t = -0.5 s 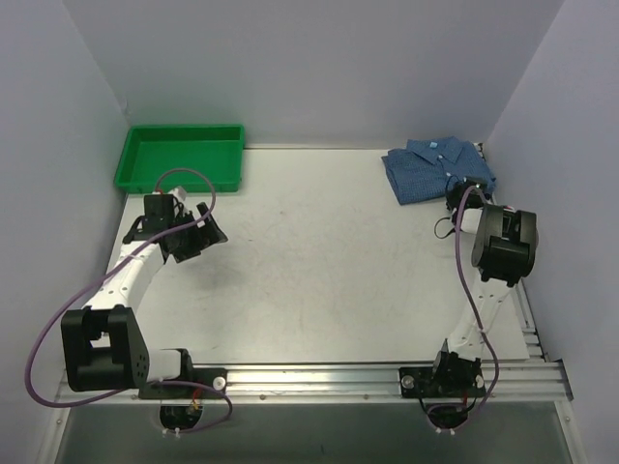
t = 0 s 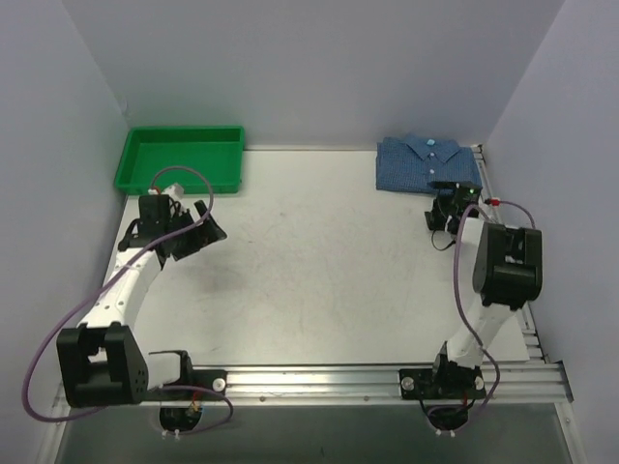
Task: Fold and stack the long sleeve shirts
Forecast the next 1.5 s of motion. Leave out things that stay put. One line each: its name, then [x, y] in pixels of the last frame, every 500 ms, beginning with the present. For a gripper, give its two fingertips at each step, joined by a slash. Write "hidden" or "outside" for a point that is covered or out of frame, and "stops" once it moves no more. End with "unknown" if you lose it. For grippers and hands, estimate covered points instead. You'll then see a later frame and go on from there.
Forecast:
robot's left gripper: [200, 246]/[226, 233] [169, 233]/[202, 222] [138, 284]/[178, 275] [135, 295]/[173, 284]
robot's right gripper: [430, 183]/[428, 209] [465, 205]/[494, 230] [480, 292]/[521, 310] [489, 303]/[531, 322]

